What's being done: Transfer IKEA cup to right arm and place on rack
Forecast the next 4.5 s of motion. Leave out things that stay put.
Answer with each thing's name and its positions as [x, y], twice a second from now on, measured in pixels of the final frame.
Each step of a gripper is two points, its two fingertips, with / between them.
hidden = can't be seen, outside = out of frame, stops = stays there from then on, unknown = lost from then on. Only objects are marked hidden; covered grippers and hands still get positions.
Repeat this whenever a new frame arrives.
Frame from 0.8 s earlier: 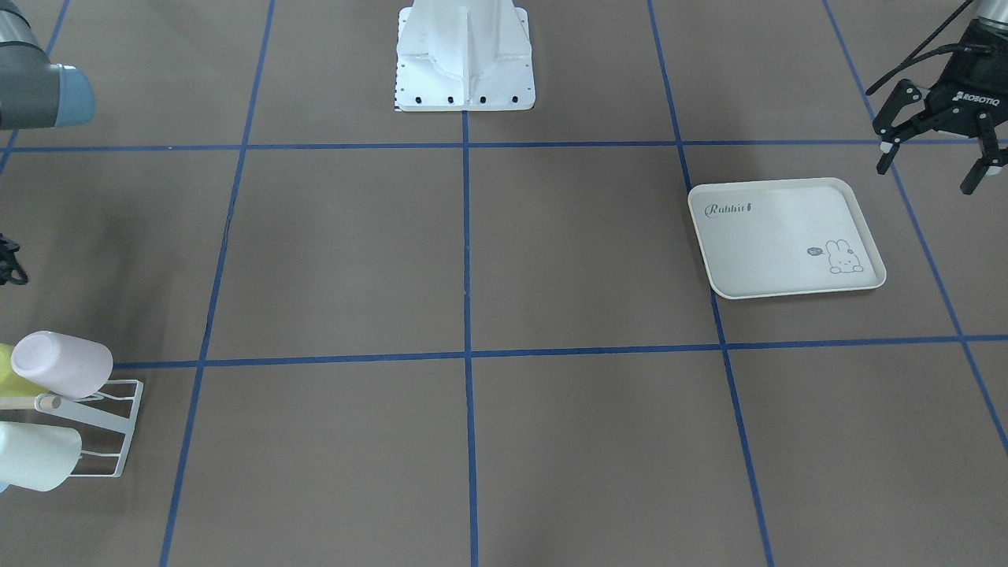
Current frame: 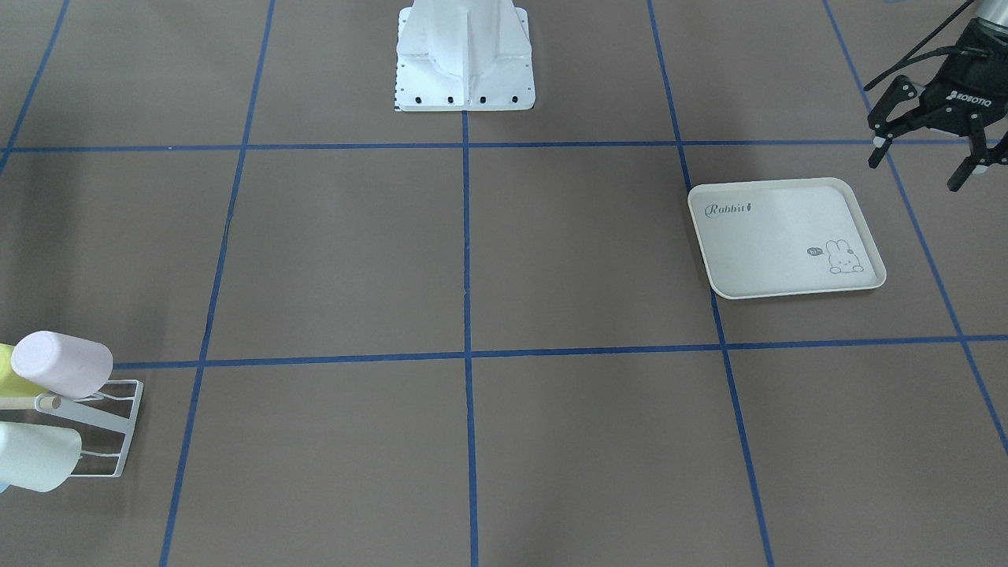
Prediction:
robot's left gripper: [949, 187]/[875, 166] outside/[933, 169] outside outside outside outside outside stops

